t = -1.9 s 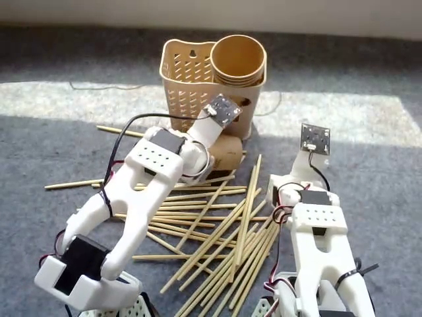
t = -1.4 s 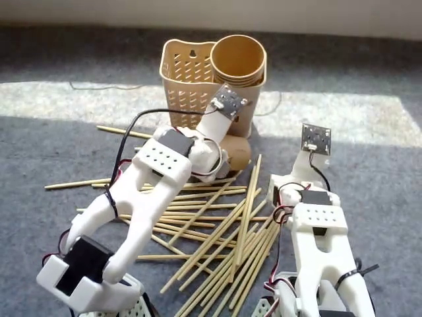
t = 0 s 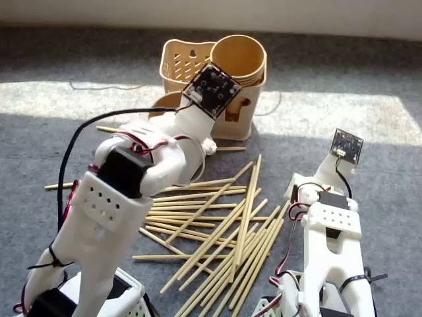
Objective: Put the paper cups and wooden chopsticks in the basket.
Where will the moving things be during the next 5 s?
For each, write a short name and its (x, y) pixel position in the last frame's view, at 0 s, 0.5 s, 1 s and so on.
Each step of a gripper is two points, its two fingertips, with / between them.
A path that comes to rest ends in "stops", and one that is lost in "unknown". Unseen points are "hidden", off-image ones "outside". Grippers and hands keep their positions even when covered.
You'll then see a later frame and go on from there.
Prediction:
brown paper cup: (175, 122) (187, 67) (211, 52) (229, 53) (237, 61) stops
left gripper: (165, 116)/(200, 133) (171, 60)/(216, 74) (196, 46)/(238, 64) (211, 42)/(257, 62) (214, 42)/(261, 61) (216, 49)/(249, 63) (220, 61)/(241, 71) (236, 90)/(246, 96) (245, 122)/(248, 125) (195, 122)/(199, 124) (146, 121)/(149, 124)

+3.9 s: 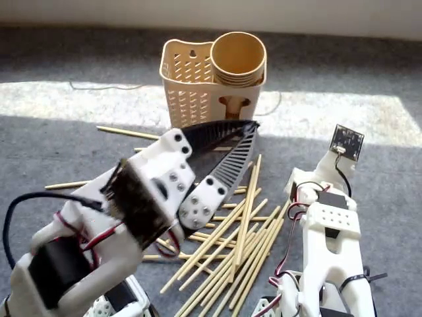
left gripper: (255, 122)/(258, 125) (205, 122)/(209, 125) (156, 121)/(159, 124) (106, 121)/(110, 123) (105, 147)/(109, 149) (104, 174)/(108, 175) (104, 184)/(107, 185) stops
right gripper: (303, 195)/(309, 197) (303, 195)/(309, 197) (303, 195)/(309, 197) (303, 195)/(309, 197) (296, 200)/(306, 203) (290, 205)/(303, 208) (288, 207)/(303, 211) (283, 210)/(296, 214) (280, 211)/(289, 214) (280, 211)/(285, 213) (279, 197)/(284, 198)

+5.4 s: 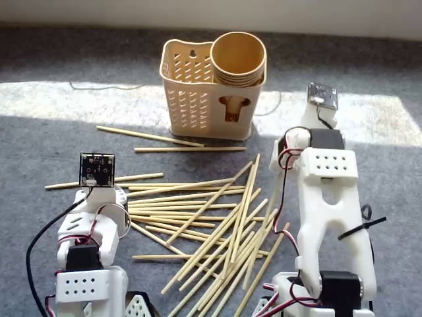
wooden chopstick: (263, 230) (248, 195) (222, 93) (204, 35) (201, 46) (206, 62) (207, 71) (209, 74) stops
right gripper: (278, 177)/(282, 178) (261, 127)/(266, 127) (239, 48)/(243, 48) (220, 0)/(225, 0) (211, 0)/(216, 0) (210, 10)/(215, 10) (214, 35)/(224, 34) (225, 61)/(248, 55) (240, 106)/(265, 102) (253, 155)/(274, 155) (252, 163)/(271, 165)

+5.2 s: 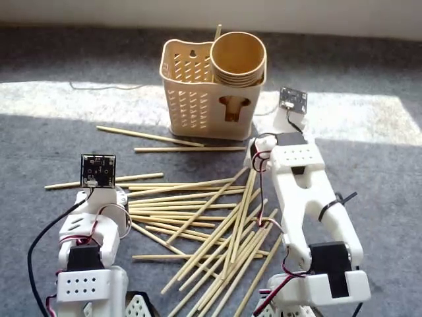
wooden chopstick: (246, 208) (248, 208) (252, 207) (253, 205) (248, 196) (239, 181) (226, 125) (215, 78) (205, 46) (198, 35) (196, 56)
right gripper: (252, 166)/(270, 169) (253, 171)/(266, 174) (262, 170)/(267, 171) (266, 164)/(270, 165) (260, 148)/(264, 149) (247, 127)/(252, 127) (228, 74)/(235, 74) (215, 36)/(223, 36) (208, 14)/(215, 13) (203, 1)/(210, 1) (202, 2)/(210, 2)

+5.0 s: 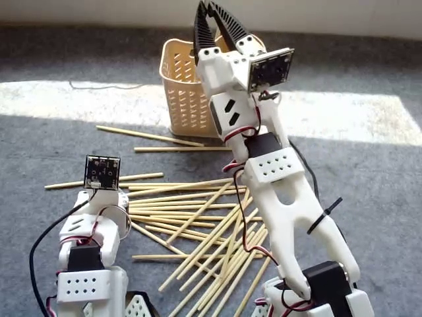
wooden chopstick: (196, 56) (193, 74) (181, 82) stops
left gripper: (105, 186)/(109, 186) (105, 186)/(109, 186) (105, 186)/(109, 186) (105, 186)/(109, 186) (105, 186)/(109, 186) (105, 181)/(109, 182) (113, 174)/(117, 176) (142, 173)/(146, 177) (174, 171)/(181, 180) (200, 170)/(209, 183) (203, 173)/(210, 184)
right gripper: (202, 2)/(210, 2) (202, 12)/(226, 5) (215, 13)/(226, 12) (223, 58)/(228, 59) (229, 133)/(233, 132) (267, 160)/(271, 160) (284, 165)/(288, 164) (291, 162)/(295, 162) (298, 162)/(302, 162) (304, 161)/(307, 161) (304, 159)/(308, 159)

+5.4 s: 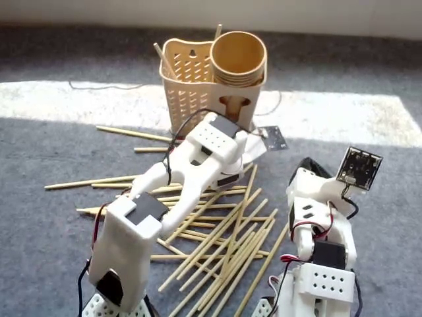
wooden chopstick: (170, 189) (171, 192) (167, 185) (155, 143) (150, 92) (173, 28) (178, 39) (176, 56) (176, 72) (176, 75) (176, 77)
left gripper: (206, 176)/(210, 185) (208, 178)/(210, 182) (204, 165)/(206, 169) (182, 103)/(186, 107) (164, 43)/(168, 45) (163, 0)/(168, 0) (168, 0)/(173, 0) (164, 1)/(177, 3) (169, 25)/(190, 31) (188, 78)/(205, 88) (208, 132)/(221, 144)
right gripper: (305, 158)/(309, 158) (305, 158)/(309, 158) (305, 158)/(309, 158) (305, 159)/(309, 159) (304, 159)/(308, 159) (304, 159)/(308, 159) (304, 159)/(308, 159) (304, 159)/(308, 159) (307, 160)/(311, 160) (314, 161)/(318, 161) (320, 163)/(324, 163)

